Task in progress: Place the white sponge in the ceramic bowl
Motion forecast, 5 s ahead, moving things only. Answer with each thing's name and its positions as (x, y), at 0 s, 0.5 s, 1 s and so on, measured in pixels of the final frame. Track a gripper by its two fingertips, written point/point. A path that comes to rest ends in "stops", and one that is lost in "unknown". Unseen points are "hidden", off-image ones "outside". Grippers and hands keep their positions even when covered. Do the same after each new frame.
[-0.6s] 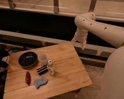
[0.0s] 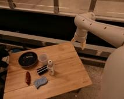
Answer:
robot's right gripper: (73, 44)/(84, 50) (73, 44)/(84, 50) (73, 44)/(84, 50) (73, 44)/(84, 50) (69, 44)/(84, 50) (65, 47)/(82, 50) (62, 50)/(80, 51) (61, 53)/(79, 50) (59, 57)/(77, 56) (60, 62)/(79, 61) (54, 67)/(72, 65)

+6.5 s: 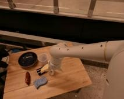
robot's right gripper: (43, 73)/(61, 72) (37, 77)/(56, 74) (38, 78)/(56, 75) (35, 82)/(53, 79) (33, 84)/(51, 82) (32, 84)/(50, 83) (31, 84)/(49, 81) (30, 84)/(47, 80) (32, 83)/(49, 78) (36, 81)/(51, 78) (40, 81)/(47, 80)

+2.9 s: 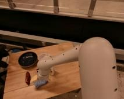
robot's right gripper: (32, 84)/(50, 82) (30, 84)/(48, 80) (31, 83)/(48, 79) (35, 81)/(52, 78) (39, 81)/(47, 79) (43, 80)/(45, 80) (43, 80)/(45, 80) (43, 80)/(45, 80) (44, 80)/(46, 79) (44, 80)/(46, 79) (43, 79)/(45, 78)

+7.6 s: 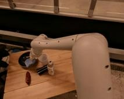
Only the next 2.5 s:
blue-grey sponge: (30, 62) (27, 58) (26, 57) (26, 58) (26, 59) (26, 59)
robot's right gripper: (33, 59)/(34, 59) (29, 54)/(30, 54) (29, 55)/(30, 54) (26, 56)/(32, 54) stops

